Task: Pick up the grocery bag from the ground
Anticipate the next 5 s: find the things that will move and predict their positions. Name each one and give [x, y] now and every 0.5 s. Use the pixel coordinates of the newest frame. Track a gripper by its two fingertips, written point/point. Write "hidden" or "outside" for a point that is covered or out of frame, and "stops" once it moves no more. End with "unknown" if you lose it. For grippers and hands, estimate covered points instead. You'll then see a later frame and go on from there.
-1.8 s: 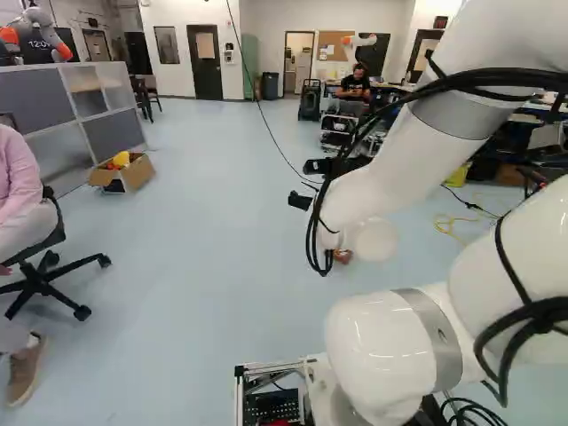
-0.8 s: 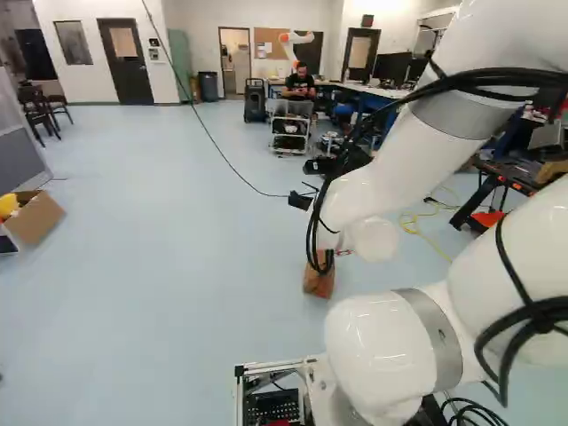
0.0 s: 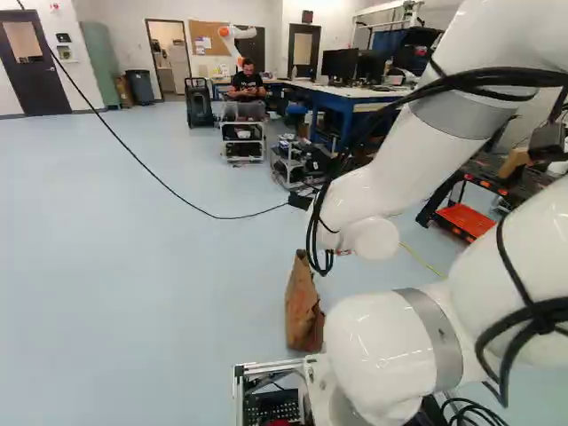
robot's right gripper: [291, 195]/[330, 194] [291, 194]/[329, 194] [290, 215]/[326, 214] [287, 238]/[322, 236] [285, 247]/[317, 245] [288, 259]/[320, 258] [290, 271]/[321, 271] [290, 281]/[319, 281] [291, 290]/[320, 291] [291, 298]/[319, 299] [294, 299]/[315, 299]

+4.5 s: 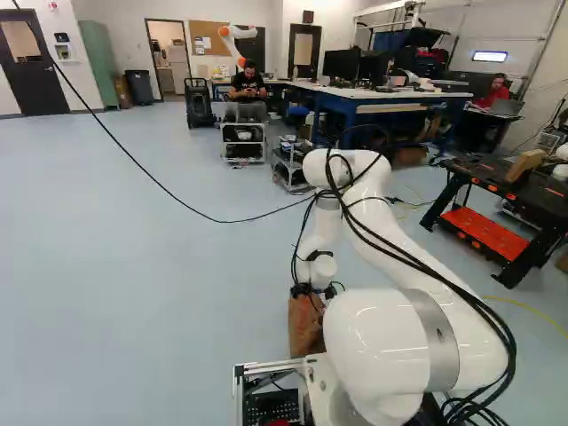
brown paper grocery bag: [307, 312] [307, 312] [307, 312] [311, 310] [311, 300] [313, 286] [315, 272] [317, 258] [318, 242] [319, 233] [318, 230]
robot's right gripper: [291, 298]/[319, 298] [294, 299]/[315, 299] [304, 300]/[305, 300] [305, 295]/[306, 295] [307, 285]/[308, 285] [308, 273]/[310, 273] [311, 262]/[312, 262] [313, 249]/[314, 249] [315, 236]/[316, 236] [317, 228]/[318, 228] [317, 227]/[318, 227]

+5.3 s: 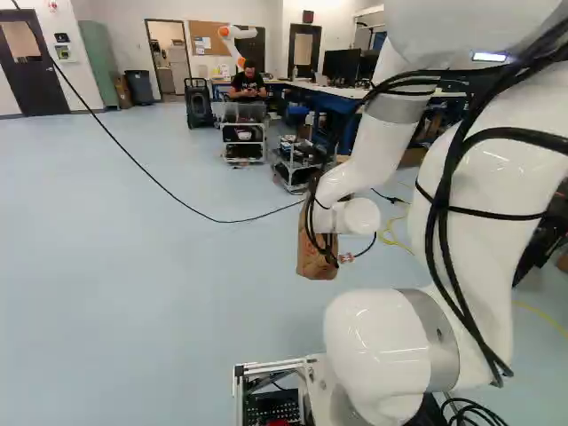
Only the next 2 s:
brown paper grocery bag: [318, 227] [315, 216] [311, 203] [307, 195] [305, 193]
robot's right gripper: [316, 224]/[317, 224] [314, 215]/[315, 215] [311, 203]/[312, 203] [309, 195]/[310, 195] [308, 193]/[310, 193]

